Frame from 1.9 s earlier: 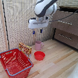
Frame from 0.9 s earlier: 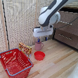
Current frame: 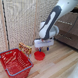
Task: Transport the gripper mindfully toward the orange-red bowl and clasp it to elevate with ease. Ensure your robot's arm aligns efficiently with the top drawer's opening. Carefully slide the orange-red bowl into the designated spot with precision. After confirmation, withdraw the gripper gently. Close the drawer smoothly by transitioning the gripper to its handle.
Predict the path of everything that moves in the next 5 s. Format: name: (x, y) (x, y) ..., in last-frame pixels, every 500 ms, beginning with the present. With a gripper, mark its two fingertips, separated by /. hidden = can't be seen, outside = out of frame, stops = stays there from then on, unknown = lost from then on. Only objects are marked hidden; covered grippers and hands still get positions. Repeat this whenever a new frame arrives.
orange-red bowl: (39, 56) (39, 56) (39, 56) (39, 55) (40, 53) (40, 49) (41, 42) (42, 33) (41, 23) (43, 12) (48, 4)
gripper: (48, 49)/(41, 51) (48, 54)/(41, 55) (47, 55)/(42, 56) (45, 55)/(44, 55) (45, 52)/(45, 53) (46, 47)/(45, 47) (46, 40)/(46, 40) (47, 32)/(47, 32) (46, 22)/(46, 22) (49, 11)/(48, 11) (54, 2)/(54, 2)

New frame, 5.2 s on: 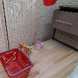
orange-red bowl: (49, 1) (51, 0) hidden (60, 0) (64, 2) (67, 5) (68, 7) hidden hidden hidden hidden
gripper: outside outside outside outside outside (76, 4)/(75, 4) (77, 5)/(76, 5) outside/(72, 5) outside/(68, 5) (77, 4)/(67, 5) (76, 2)/(66, 4)

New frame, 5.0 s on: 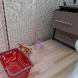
gripper: (76, 2)/(66, 4) outside/(67, 3) outside/(68, 5) (69, 7)/(61, 12) (67, 8)/(60, 14) (64, 12)/(57, 19) (59, 19)/(53, 25) (58, 16)/(52, 23) (57, 18)/(53, 24) (59, 19)/(55, 26) (63, 19)/(59, 26)

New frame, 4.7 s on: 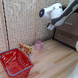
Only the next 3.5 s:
brown drawer with metal handle: (66, 22) (66, 21) (66, 21) (67, 21) (68, 20) (69, 20) (71, 19) (71, 19)
gripper: (60, 19)/(57, 26) (63, 19)/(59, 26) (64, 19)/(62, 24) (64, 21)/(64, 22) (66, 20)/(66, 21) (68, 20)/(67, 20) (70, 19)/(70, 20) (70, 18)/(69, 20)

